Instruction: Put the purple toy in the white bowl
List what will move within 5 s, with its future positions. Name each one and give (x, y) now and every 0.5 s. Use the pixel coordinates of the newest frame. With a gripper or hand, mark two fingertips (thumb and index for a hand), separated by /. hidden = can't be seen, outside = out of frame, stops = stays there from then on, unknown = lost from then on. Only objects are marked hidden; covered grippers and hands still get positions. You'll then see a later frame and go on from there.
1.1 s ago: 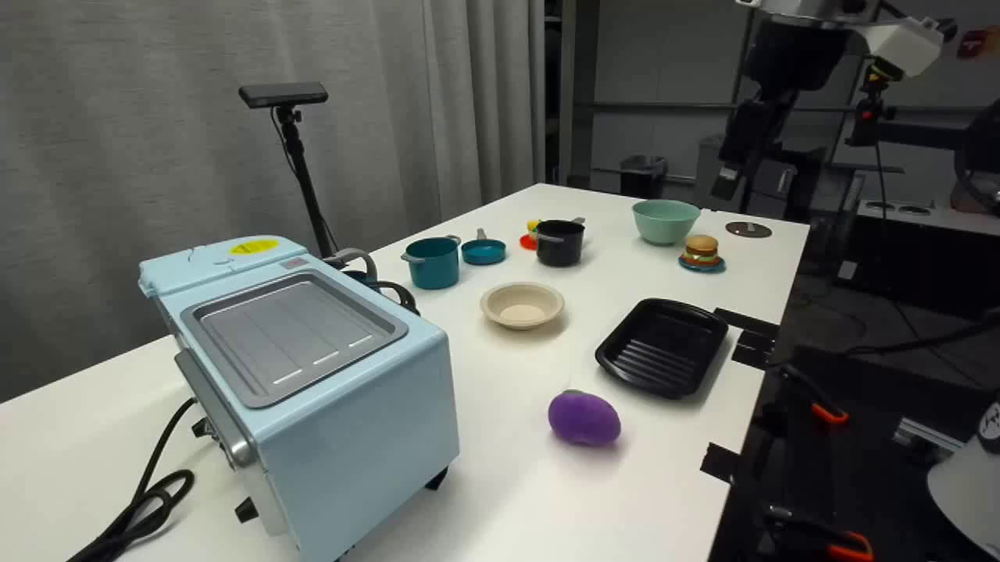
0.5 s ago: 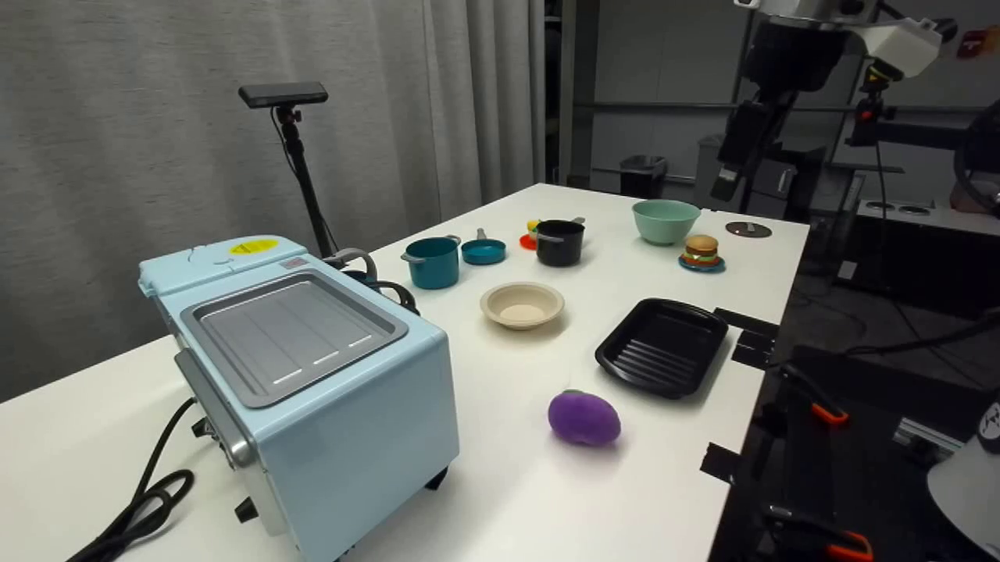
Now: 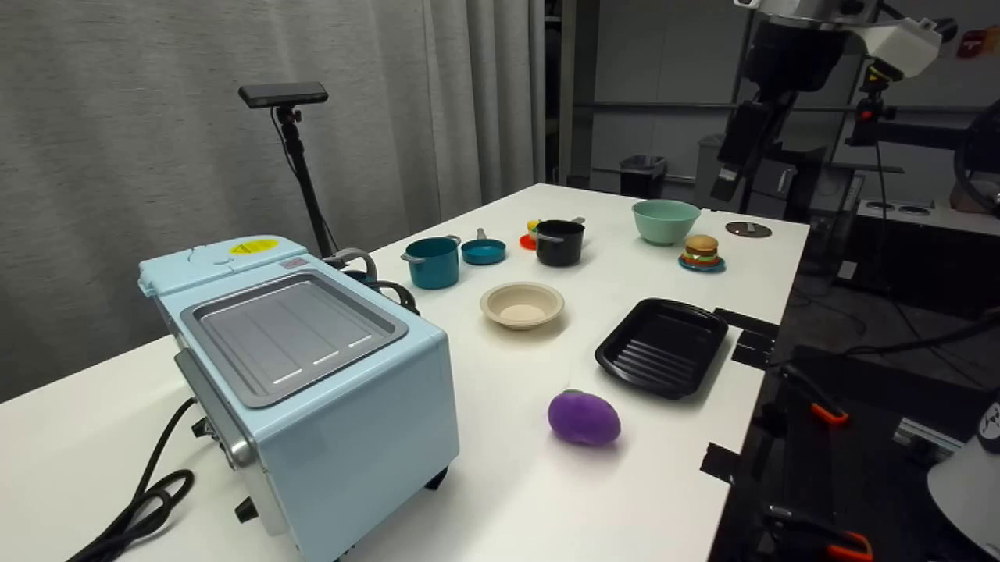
purple plush toy: (583, 417) (583, 417) (583, 417) (583, 417) (581, 417) (578, 417) (564, 406) (539, 386) (528, 360) (528, 331) (528, 301)
operator's hand: outside outside outside outside (952, 160)/(936, 174) (926, 160)/(909, 173) (920, 137)/(902, 153) (930, 95)/(911, 117) (929, 78)/(911, 101) (919, 84)/(903, 104) (909, 90)/(894, 107)
gripper: (743, 176)/(720, 198) (743, 176)/(720, 198) (735, 196)/(713, 216) (695, 282)/(676, 305) (662, 373)/(640, 411) (634, 417)/(609, 461) (596, 414)/(572, 456) (565, 404)/(551, 424) (521, 352)/(513, 358) (523, 305)/(515, 310) (533, 289)/(526, 293)

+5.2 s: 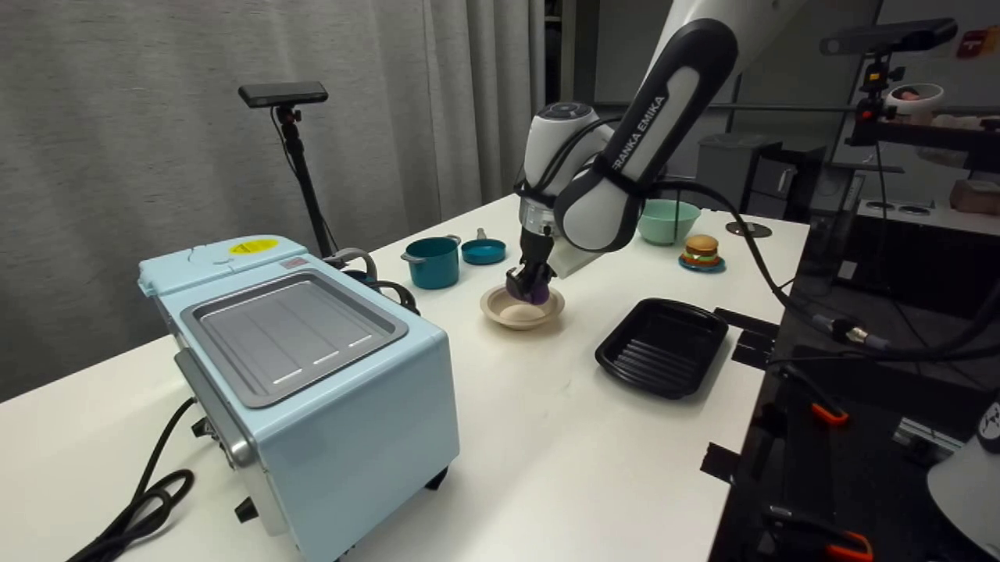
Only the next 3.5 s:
operator's hand: (905, 92)/(891, 108) (919, 76)/(901, 94) (949, 53)/(930, 77) (967, 44)/(948, 69) outside outside outside outside
gripper: (537, 295)/(530, 299) (543, 298)/(521, 312) (540, 274)/(505, 294) (541, 245)/(506, 261) stops

